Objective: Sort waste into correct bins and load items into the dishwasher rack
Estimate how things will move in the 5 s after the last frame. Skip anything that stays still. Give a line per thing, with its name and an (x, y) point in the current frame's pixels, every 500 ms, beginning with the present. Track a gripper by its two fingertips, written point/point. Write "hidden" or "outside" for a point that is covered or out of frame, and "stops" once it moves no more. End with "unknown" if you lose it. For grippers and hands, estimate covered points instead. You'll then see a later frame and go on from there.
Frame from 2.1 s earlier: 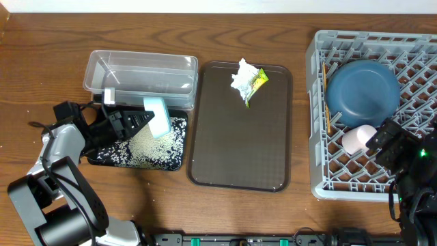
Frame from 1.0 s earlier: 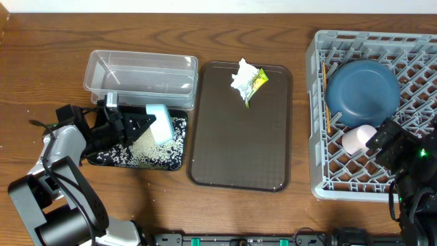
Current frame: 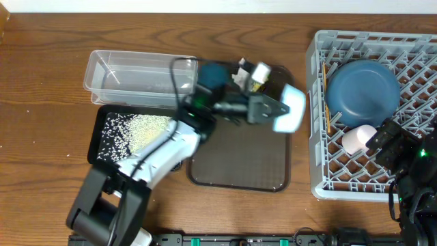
light blue bowl: (290, 109) (333, 130) (344, 141) (349, 131) (335, 104) (337, 109) (343, 120) (337, 118) (331, 117) stops
robot's left gripper: (294, 112)/(294, 112) (338, 134)/(339, 135) (351, 144)/(352, 144) (358, 136)/(359, 136) (330, 90)/(331, 90) (344, 104)/(344, 105) (343, 110)/(347, 109) (328, 102)/(338, 97) (279, 86)/(290, 76) (250, 86)/(274, 93) (243, 83)/(258, 92)

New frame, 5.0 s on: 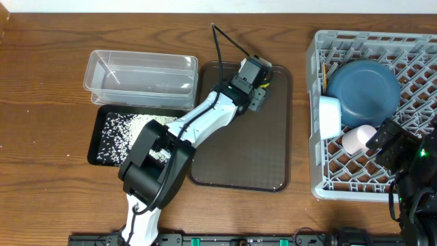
yellow snack wrapper: (259, 83) (274, 97) (225, 66) (183, 40) hidden (178, 81) (178, 81) hidden hidden (178, 81) (178, 81)
crumpled white napkin: (244, 78) (244, 78) (244, 78) (244, 78) (246, 77) (248, 78) (249, 81) (228, 63) hidden hidden (161, 79)
robot's left gripper: (243, 83)/(258, 92) (258, 108)/(258, 108) (250, 83)/(250, 84) (163, 63)/(175, 63) (217, 58)/(236, 66) (236, 81)/(247, 90) (242, 86)/(243, 87) (208, 60)/(209, 60) (161, 66)/(190, 73) (153, 82)/(194, 94) (131, 97)/(174, 110)

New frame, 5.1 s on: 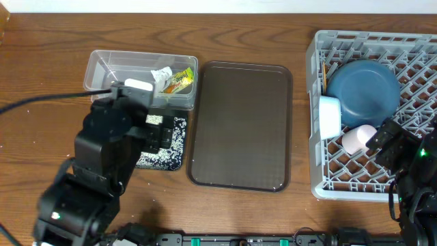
robot's left gripper: (125, 94)/(168, 104) (109, 125)/(150, 127) (120, 138)/(156, 138) stops
robot's right gripper: (386, 121)/(429, 146) (386, 121)/(429, 146) (386, 121)/(429, 146) (386, 121)/(429, 146) (386, 121)/(429, 146) (389, 125)/(432, 150) (353, 130)/(391, 143) (335, 135)/(368, 143) stops

